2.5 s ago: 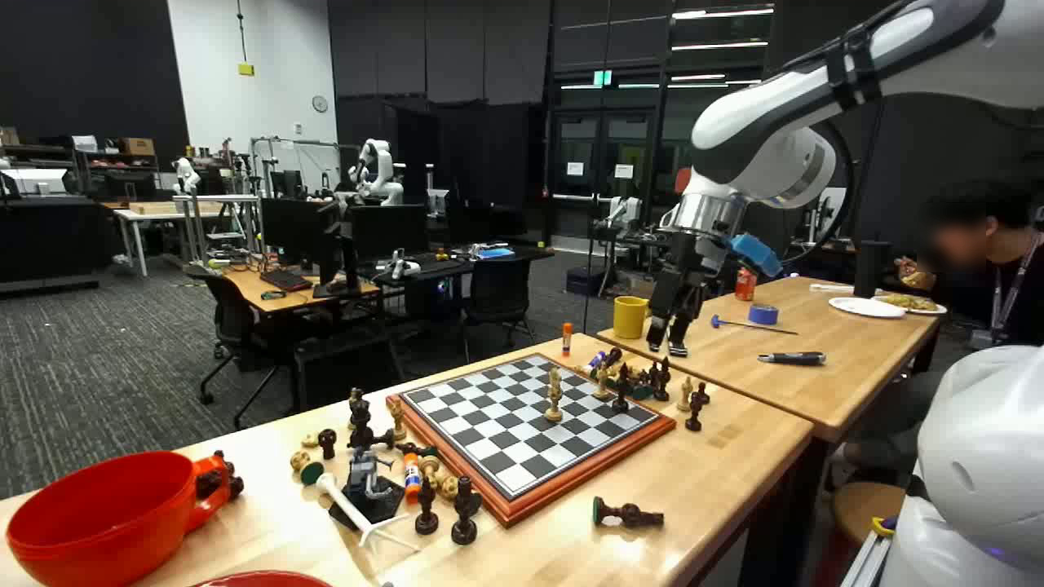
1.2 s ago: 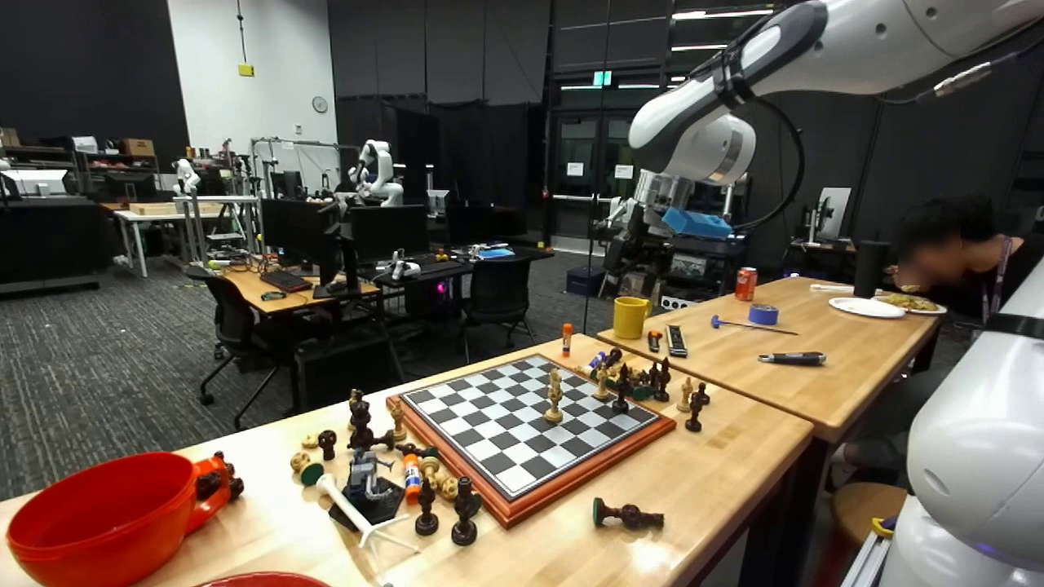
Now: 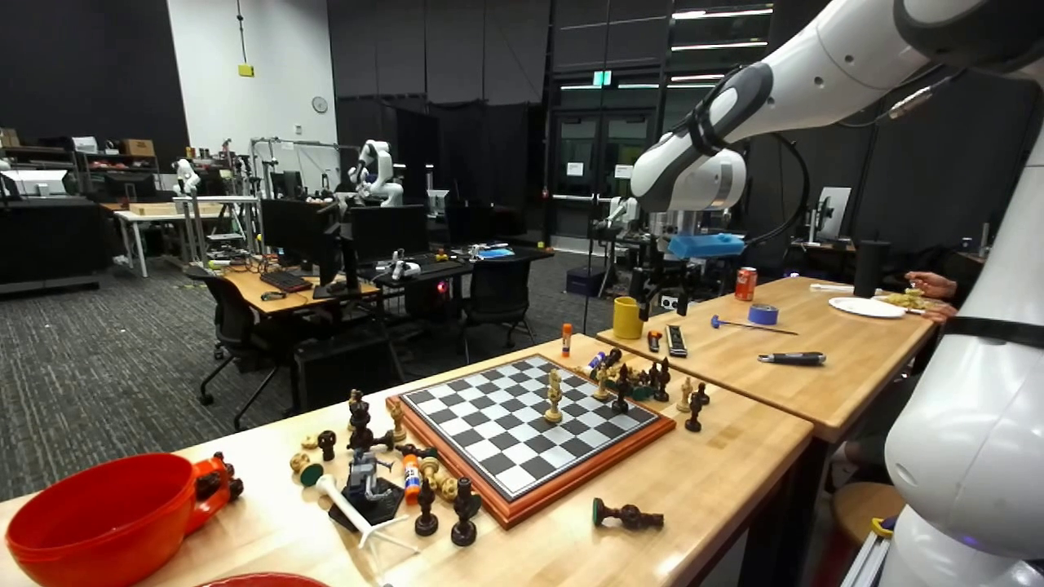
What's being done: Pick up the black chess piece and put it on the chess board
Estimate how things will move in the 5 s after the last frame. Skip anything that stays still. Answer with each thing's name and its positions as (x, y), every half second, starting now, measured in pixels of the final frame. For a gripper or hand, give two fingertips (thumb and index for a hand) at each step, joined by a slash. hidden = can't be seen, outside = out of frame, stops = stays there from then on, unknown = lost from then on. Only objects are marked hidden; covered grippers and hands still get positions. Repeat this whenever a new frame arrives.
human hand: (912, 280)/(905, 277) (911, 281)/(905, 279) (906, 279)/(899, 277) (918, 261)/(912, 261) (919, 265)/(913, 264) (920, 269)/(913, 268) (916, 273)/(910, 271) (904, 274)/(897, 272) (896, 267)/(890, 265) stops
gripper: (680, 316)/(645, 321) (682, 326)/(648, 333) (691, 335)/(658, 345) (696, 347)/(663, 358) (693, 361)/(669, 370) (689, 374)/(685, 377) (697, 374)/(686, 379) (705, 364)/(683, 378) (698, 366)/(672, 382) (683, 360)/(657, 372) (677, 360)/(660, 368)

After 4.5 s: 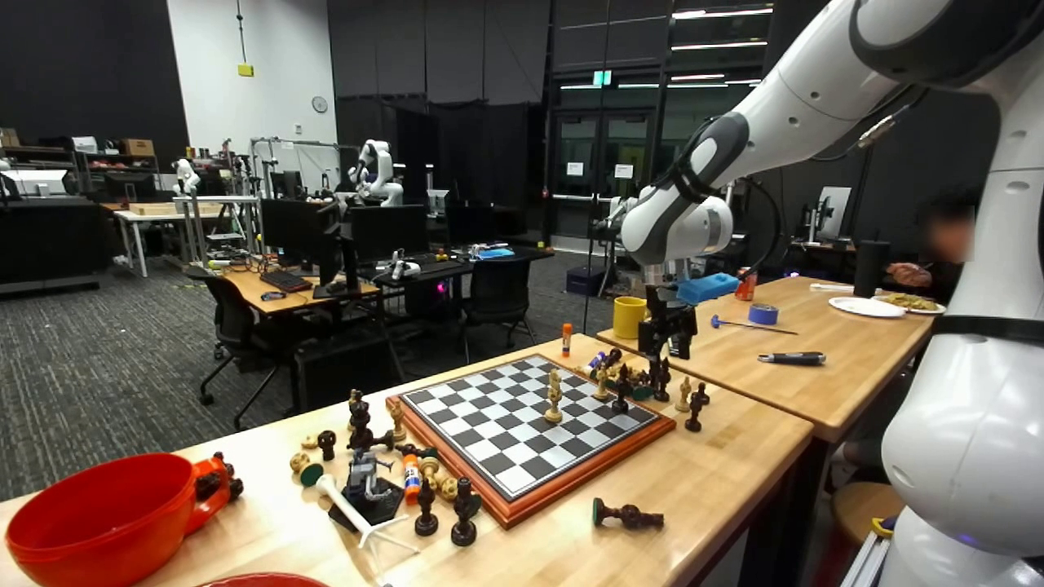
black chess piece: (662, 380) (662, 380) (662, 380) (662, 380) (662, 380) (662, 380) (662, 380) (662, 380) (662, 372) (659, 353) (639, 345)
gripper: (684, 361)/(657, 373) (678, 359)/(659, 368) (669, 360)/(666, 361) (671, 356)/(663, 360) (678, 353)/(656, 363) (681, 355)/(654, 367) (675, 363)/(660, 371) (670, 367)/(665, 369) (671, 360)/(665, 362) (669, 340)/(665, 342) (650, 332)/(647, 333)

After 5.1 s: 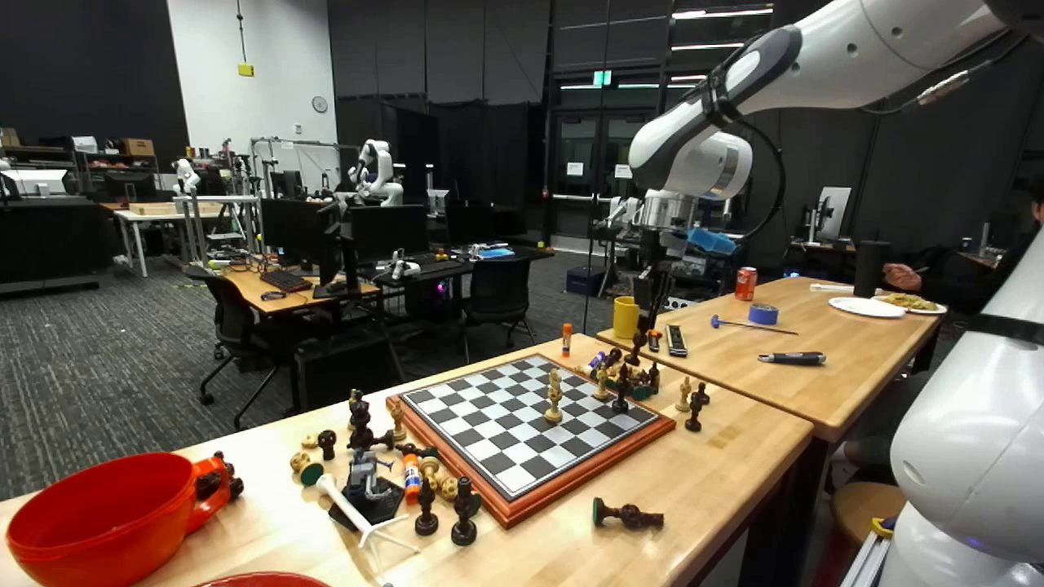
black chess piece: (636, 344) (644, 362) (651, 381) (648, 390) (626, 382) (622, 388) (631, 397) (628, 400) (621, 402) (617, 404) (615, 407)
human hand: (889, 269)/(884, 267) (889, 269)/(884, 267) (889, 269)/(884, 267) (890, 269)/(885, 267) (892, 267)/(886, 267) (924, 257)/(918, 258) (925, 265)/(919, 268) (918, 271)/(911, 273) (910, 276)/(903, 277) (908, 275)/(901, 276) (912, 268)/(906, 269)
gripper: (647, 330)/(644, 331) (641, 323)/(638, 324) (659, 358)/(656, 360) (661, 379)/(659, 382) (634, 374)/(632, 378) (626, 366)/(624, 372) (638, 382)/(636, 387) (639, 382)/(637, 387) (630, 382)/(628, 387) (620, 377)/(614, 388) (625, 348)/(612, 367)

